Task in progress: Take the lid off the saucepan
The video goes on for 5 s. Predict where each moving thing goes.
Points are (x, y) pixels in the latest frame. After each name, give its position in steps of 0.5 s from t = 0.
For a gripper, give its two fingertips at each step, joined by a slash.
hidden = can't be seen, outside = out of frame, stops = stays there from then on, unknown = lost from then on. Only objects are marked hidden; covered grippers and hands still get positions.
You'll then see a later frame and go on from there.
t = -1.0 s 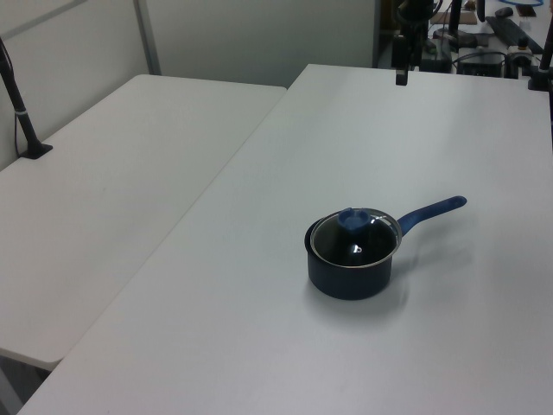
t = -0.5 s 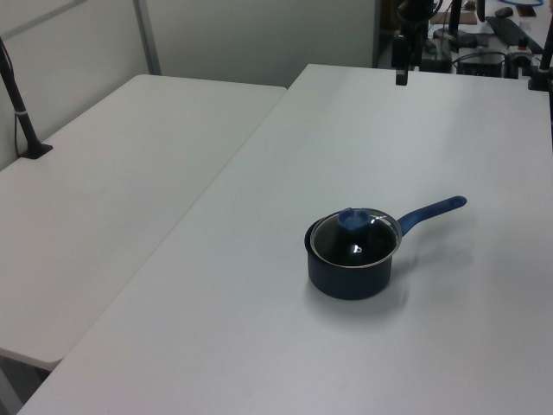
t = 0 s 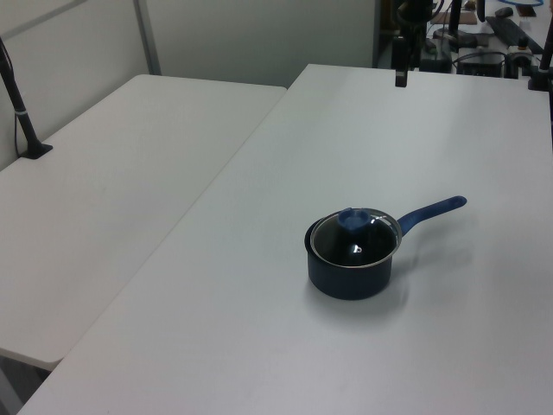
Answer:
glass lid with blue knob: (356, 237) (356, 237) (356, 237) (356, 237) (356, 237) (352, 233) (342, 208) (338, 180) (349, 162) (359, 172) (364, 181)
gripper: (414, 68)/(402, 86) (401, 99)/(397, 120) (383, 158)/(377, 183) (369, 198)/(362, 224) (358, 215)/(351, 241) (354, 224)/(351, 239) (342, 202)/(337, 214) (341, 173)/(335, 184) (350, 151)/(344, 161) (363, 165)/(357, 177) (367, 174)/(362, 185)

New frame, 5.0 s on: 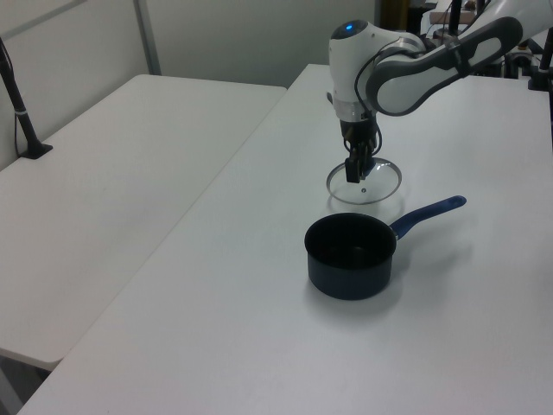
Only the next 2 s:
glass lid with blue knob: (364, 181) (376, 180) (377, 189) stops
gripper: (367, 174)/(362, 186) (379, 172)/(373, 184) (384, 174)/(376, 191) (382, 163)/(371, 187) (383, 124)/(370, 147)

